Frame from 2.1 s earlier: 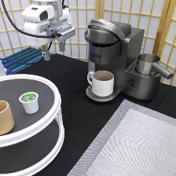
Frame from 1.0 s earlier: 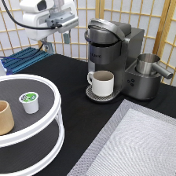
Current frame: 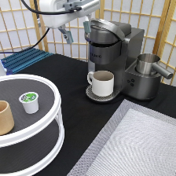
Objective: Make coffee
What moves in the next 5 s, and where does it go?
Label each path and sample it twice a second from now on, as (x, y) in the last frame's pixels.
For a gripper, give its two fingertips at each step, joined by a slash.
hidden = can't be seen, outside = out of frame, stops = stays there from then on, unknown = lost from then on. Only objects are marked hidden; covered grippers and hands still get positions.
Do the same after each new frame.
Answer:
gray coffee machine lid with silver handle: (106, 32) (106, 31) (107, 27) (108, 21) (109, 19) (110, 18) stops
robot gripper: (71, 43)/(88, 33) (78, 44)/(96, 31) (82, 37)/(100, 24) (88, 22)/(106, 8) (93, 14)/(111, 2) (96, 9)/(114, 0) (98, 7)/(115, 0) outside outside outside outside

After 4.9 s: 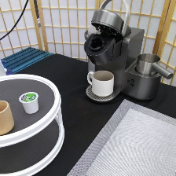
robot gripper: outside outside (45, 6)/(64, 10) (28, 13)/(51, 18) (23, 25)/(45, 31) (18, 37)/(39, 45) (21, 56)/(43, 64) (25, 75)/(47, 84) (24, 86)/(48, 93) (22, 89)/(45, 98) (20, 93)/(41, 103)

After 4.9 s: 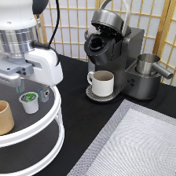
white coffee pod with green top: (29, 103) (29, 102) (27, 101) (27, 100) (28, 84) (34, 60) (48, 42) (60, 31) (68, 28) (76, 23) (87, 19)
robot gripper: (21, 92)/(43, 102) (17, 95)/(37, 106) (18, 96)/(34, 105) (19, 95)/(32, 103) (20, 79)/(33, 87) (26, 56)/(40, 62) (37, 41)/(54, 43) (49, 32)/(65, 32) (58, 28)/(72, 29) (67, 21)/(81, 25) (79, 17)/(91, 22)

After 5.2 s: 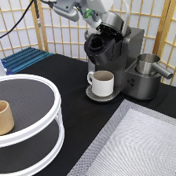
white coffee pod with green top: (92, 18) (94, 28) (95, 38) (94, 39) (94, 40) (94, 42) (95, 42) stops
robot gripper: (84, 16)/(96, 21) (86, 25)/(98, 30) (87, 35)/(98, 41) (87, 36)/(98, 42) (86, 38)/(97, 43) (87, 40)/(98, 45) (88, 41)/(100, 46) (87, 39)/(102, 46) (84, 37)/(103, 46) (79, 25)/(98, 34) (77, 16)/(96, 24)

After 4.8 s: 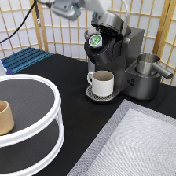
white coffee pod with green top: (96, 42) (96, 42) (96, 42) (98, 41) (100, 40) stops
gray coffee machine lid with silver handle: (110, 18) (110, 18) (110, 18) (109, 20) (108, 21) stops
robot gripper: (77, 16)/(96, 24) outside outside outside (91, 18)/(112, 20) (89, 22)/(111, 24) (85, 19)/(109, 23) outside outside outside outside

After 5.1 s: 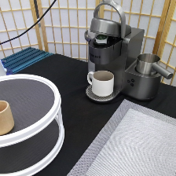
gray coffee machine lid with silver handle: (108, 22) (107, 26) (106, 29) stops
robot gripper: outside outside (90, 25)/(113, 29) (86, 18)/(110, 24) (81, 10)/(107, 17) outside (89, 5)/(114, 11) (89, 11)/(113, 17) (88, 24)/(111, 31) (86, 39)/(108, 47) (84, 21)/(108, 29)

